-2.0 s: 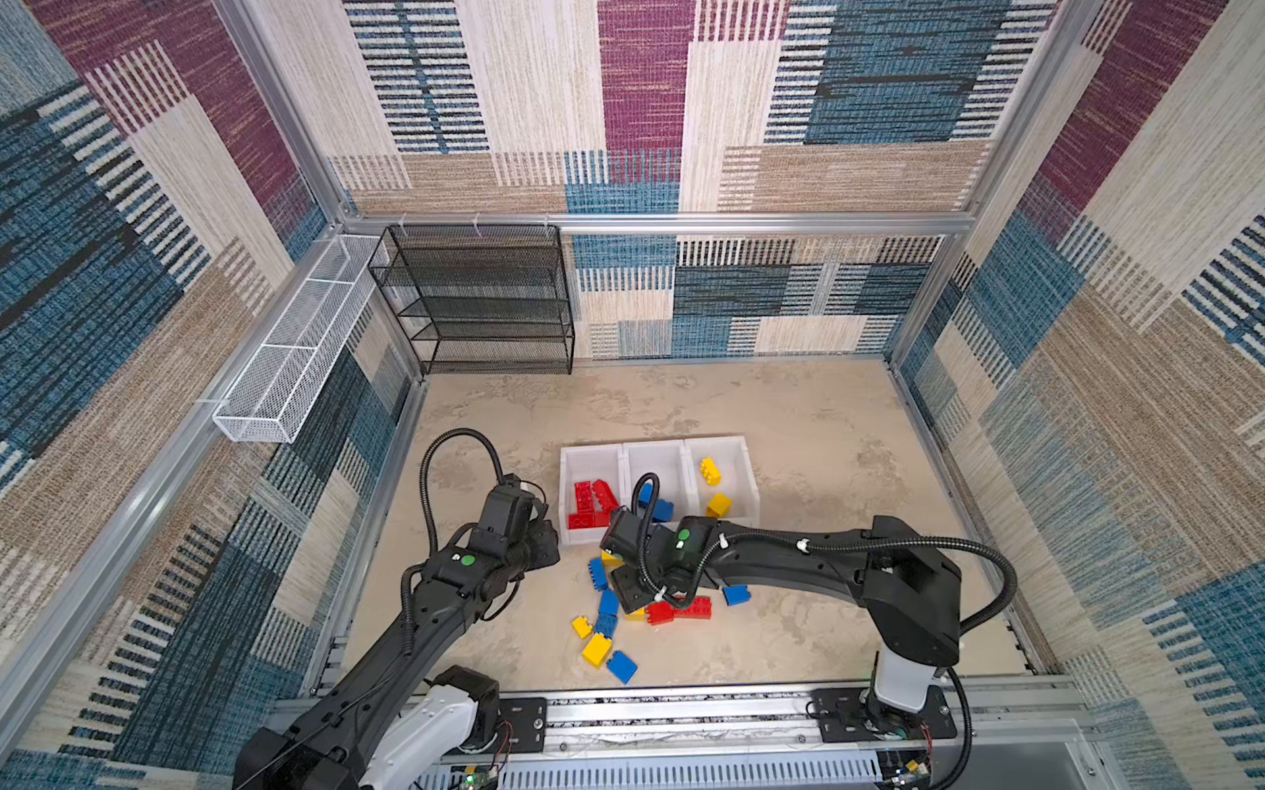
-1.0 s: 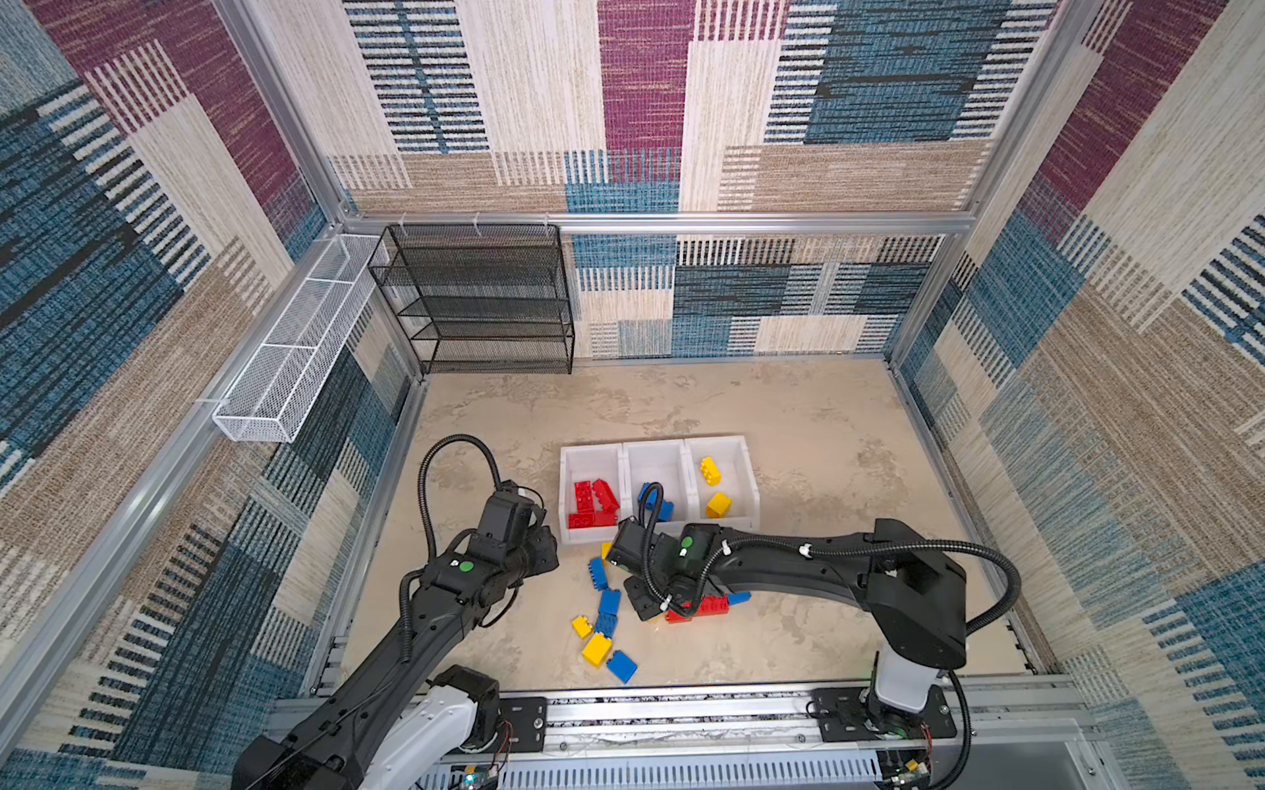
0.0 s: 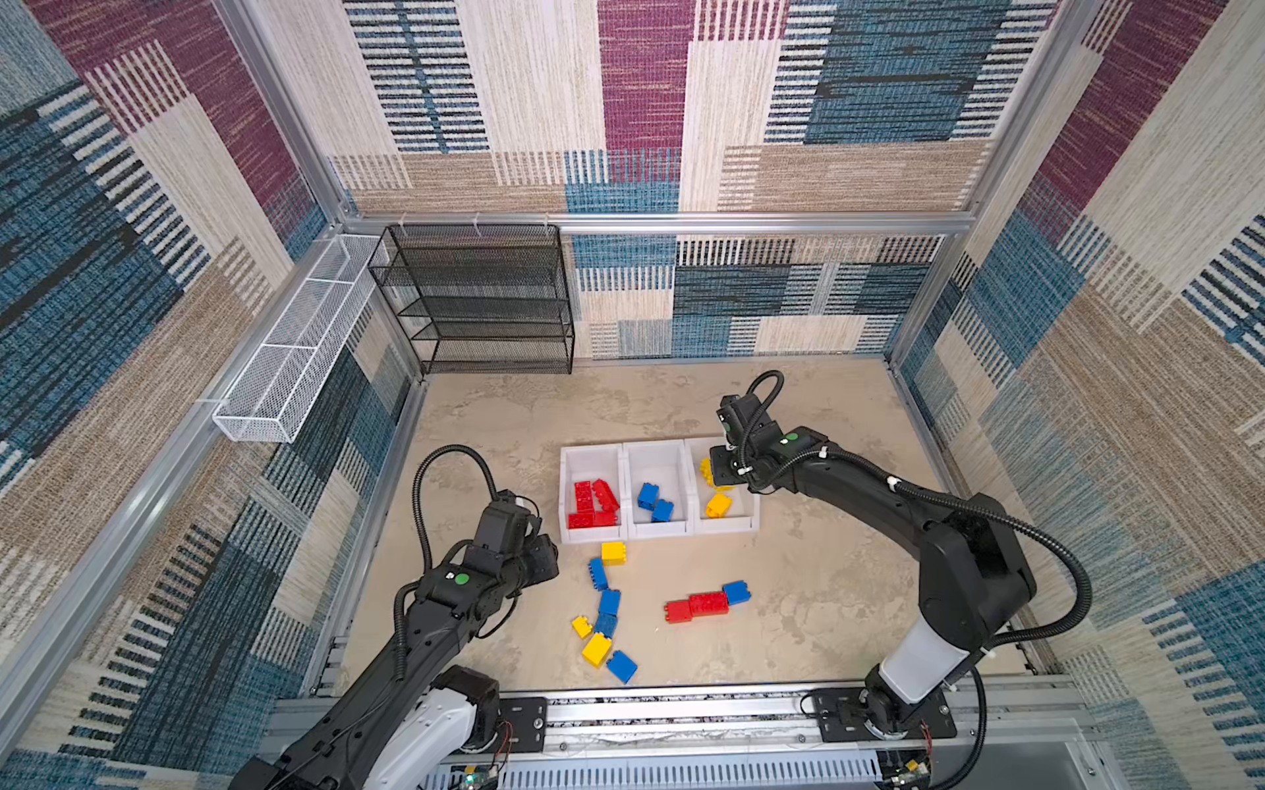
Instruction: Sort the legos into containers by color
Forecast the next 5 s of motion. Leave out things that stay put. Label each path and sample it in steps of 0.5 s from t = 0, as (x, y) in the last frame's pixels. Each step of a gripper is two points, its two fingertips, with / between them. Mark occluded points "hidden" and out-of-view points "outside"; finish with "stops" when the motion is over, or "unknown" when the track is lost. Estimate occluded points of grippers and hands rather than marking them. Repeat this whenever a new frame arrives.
blue lego brick: (597, 573) (597, 573) (597, 573) (597, 573) hidden hidden hidden hidden hidden (650, 488) (650, 488)
robot's left gripper: (532, 559)/(556, 551) (533, 562)/(557, 554) (539, 565)/(563, 557) (569, 570)/(593, 565) (585, 569)/(610, 565) (595, 572)/(606, 571) (599, 543)/(611, 542) (637, 502)/(648, 502) (639, 494)/(656, 495) (628, 495)/(648, 496) (591, 507)/(614, 508)
robot's right gripper: (712, 467)/(733, 464) (711, 467)/(740, 464) (714, 474)/(744, 471) (716, 482)/(747, 480) (718, 486)/(749, 484) (720, 487)/(750, 485) (721, 486)/(751, 485) (726, 489)/(756, 489) (730, 492)/(761, 492) (730, 492)/(761, 492) (736, 511)/(767, 511)

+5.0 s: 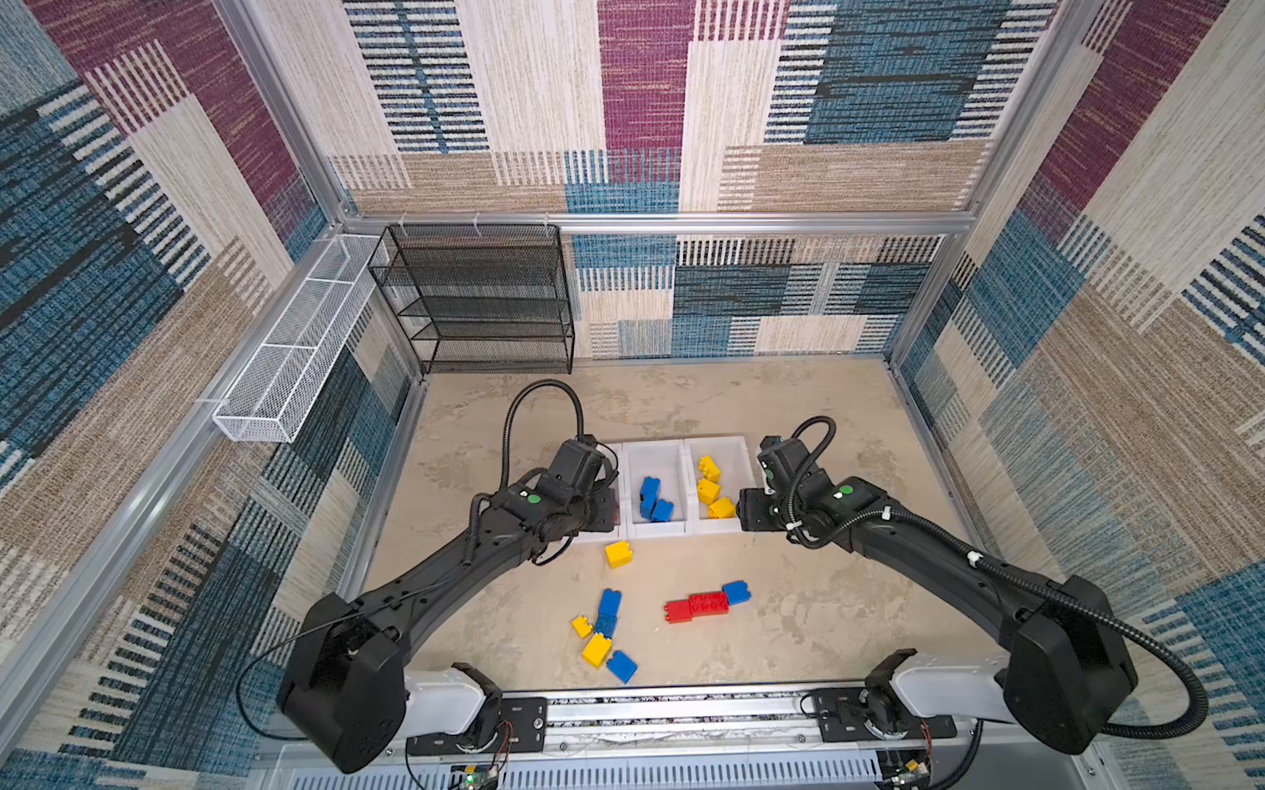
robot's left gripper: (591, 507)/(615, 507) (552, 527)/(577, 524) (548, 535)/(573, 531) (548, 538)/(573, 534) (548, 537)/(572, 533) (547, 537)/(572, 533) (546, 539)/(571, 535) (544, 541)/(569, 537) (540, 542)/(565, 537) (532, 560)/(556, 554) (530, 565)/(555, 559)
robot's right gripper: (736, 511)/(767, 511) (699, 578)/(733, 571) (691, 609)/(728, 600) (693, 619)/(730, 612) (687, 607)/(719, 602) (677, 590)/(715, 585) (667, 579)/(706, 574) (679, 584)/(713, 580) (647, 513)/(679, 508) (574, 461)/(603, 450) (576, 460)/(610, 447)

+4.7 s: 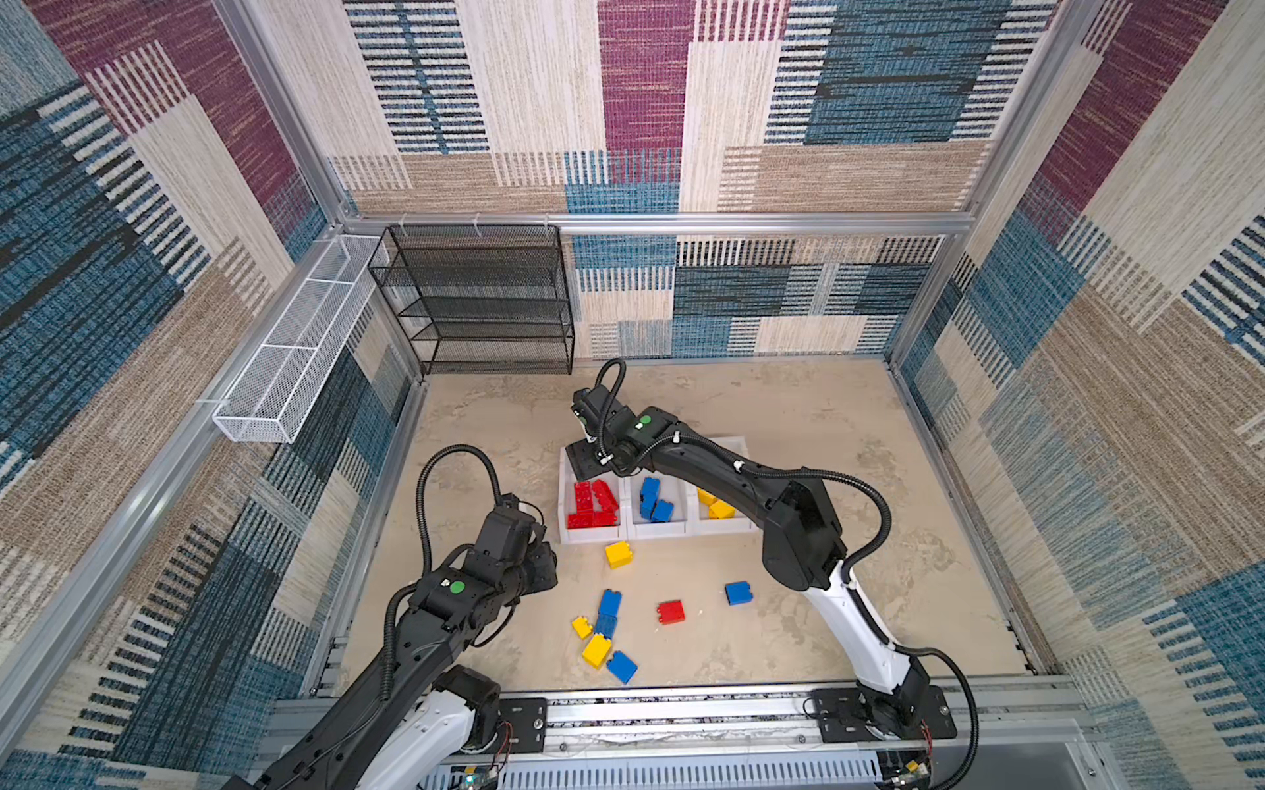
yellow lego brick: (619, 555) (619, 555) (619, 555) (619, 555) hidden hidden hidden hidden hidden hidden (731, 482)
robot's left gripper: (530, 564)/(555, 558) (532, 568)/(557, 562) (548, 570)/(572, 565) (592, 561)/(619, 559) (604, 558)/(637, 557) (607, 557)/(635, 555) (611, 555)/(632, 555) (648, 541)/(670, 544) (715, 486)/(736, 491) (718, 481)/(745, 489) (691, 487)/(720, 495)
robot's right gripper: (572, 463)/(605, 450) (580, 455)/(616, 442) (629, 462)/(668, 451) (692, 483)/(733, 480) (708, 494)/(750, 495) (711, 496)/(753, 498) (711, 498)/(753, 499) (745, 483)/(788, 491) (774, 486)/(817, 498) (777, 494)/(820, 506) (771, 504)/(814, 516)

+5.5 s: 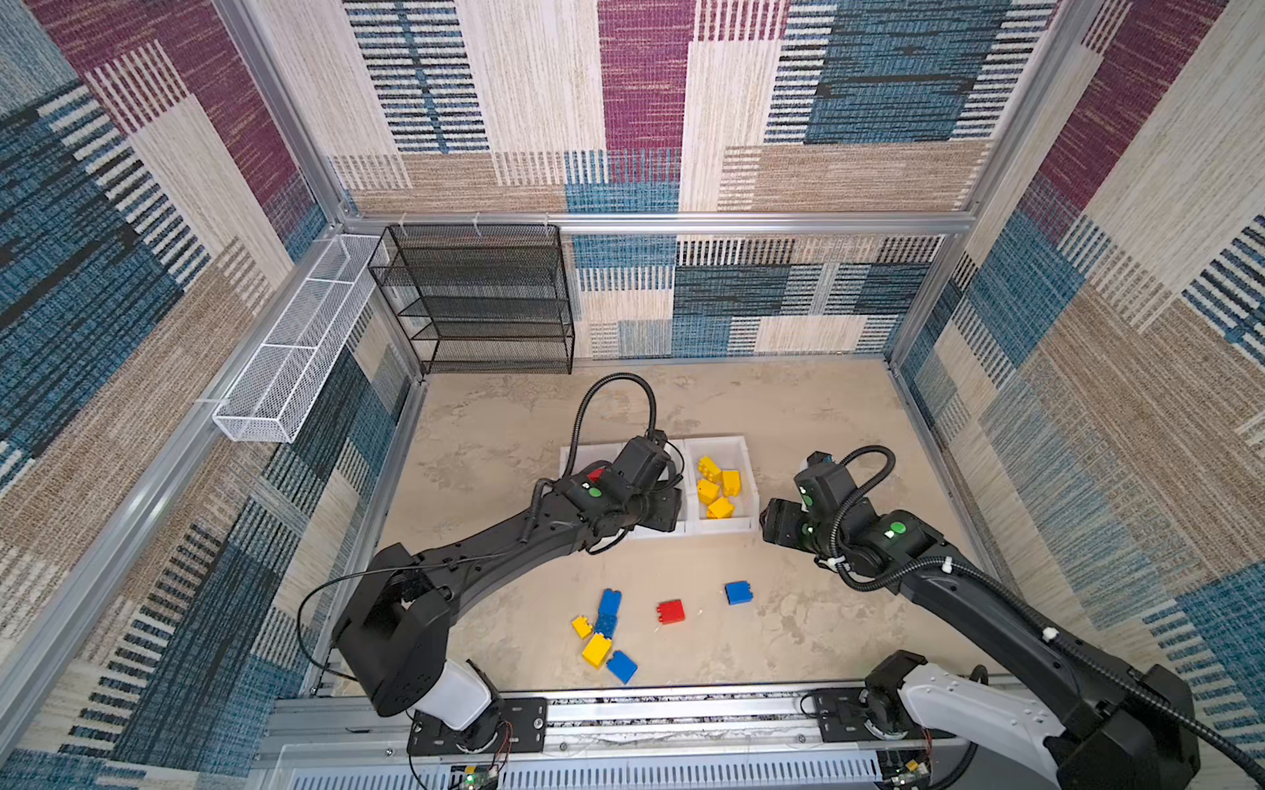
blue lego brick: (737, 592) (737, 592) hidden hidden hidden hidden hidden hidden hidden (668, 476) (668, 476)
robot's left gripper: (649, 498)/(679, 505) (581, 517)/(614, 519) (571, 522)/(605, 522) (565, 524)/(599, 524) (549, 538)/(584, 535) (542, 549)/(577, 545) (541, 549)/(576, 545) (539, 548)/(573, 543) (531, 552)/(565, 545) (523, 558)/(558, 549) (521, 560)/(556, 552)
robot's right gripper: (761, 518)/(800, 528) (733, 586)/(770, 587) (718, 597)/(750, 594) (715, 588)/(737, 585) (652, 489)/(672, 484) (647, 485)/(680, 477) (652, 484)/(685, 475) (652, 511)/(685, 499) (619, 578)/(651, 560) (596, 606)/(628, 584) (624, 605)/(655, 586)

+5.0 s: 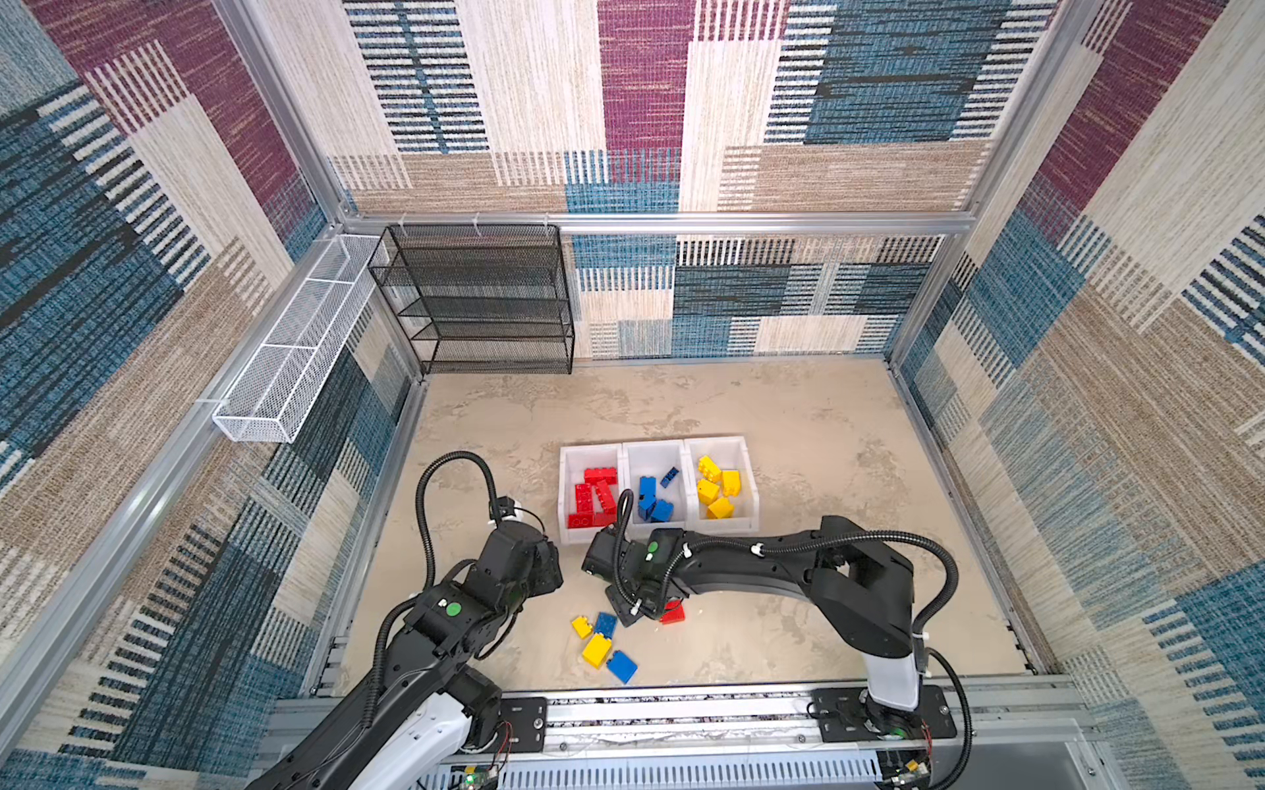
robot's left gripper: (521, 560)/(556, 552) (521, 561)/(556, 552) (522, 560)/(557, 552) (530, 561)/(564, 552) (535, 559)/(569, 551) (549, 566)/(581, 560) (580, 604)/(610, 608) (593, 616)/(621, 624) (603, 623)/(621, 630) (641, 547)/(657, 553) (653, 462)/(669, 465)
robot's right gripper: (624, 605)/(655, 586) (618, 598)/(633, 589) (645, 526)/(661, 521) (654, 491)/(680, 483) (654, 482)/(688, 473) (669, 498)/(703, 490) (690, 509)/(726, 504) (695, 513)/(731, 510) (701, 519)/(737, 516) (715, 508)/(751, 508) (727, 513)/(763, 515)

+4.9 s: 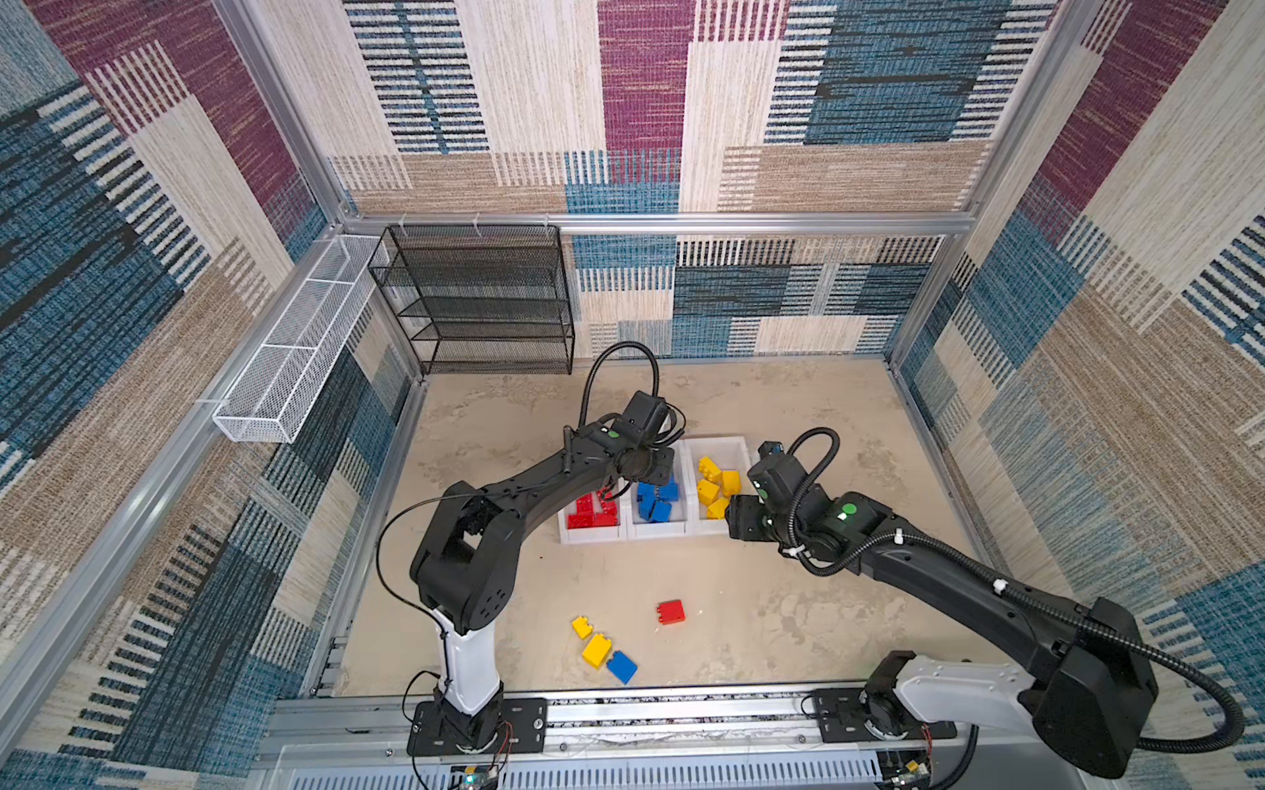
robot's left gripper: (651, 465)/(667, 469) (657, 466)/(673, 469) (648, 463)/(672, 468) (625, 482)/(650, 486) (596, 498)/(624, 500) (557, 509)/(586, 507) (509, 534)/(544, 523) (501, 548)/(535, 533) (504, 550)/(538, 535) (516, 562)/(547, 547) (543, 586)/(571, 574)
robot's right gripper: (726, 513)/(762, 515) (731, 516)/(766, 519) (731, 519)/(768, 521) (729, 527)/(765, 529) (718, 531)/(752, 532) (666, 553)/(699, 543) (585, 623)/(613, 596) (580, 669)/(603, 635) (595, 640)/(611, 619) (695, 487)/(717, 482) (706, 486)/(742, 481)

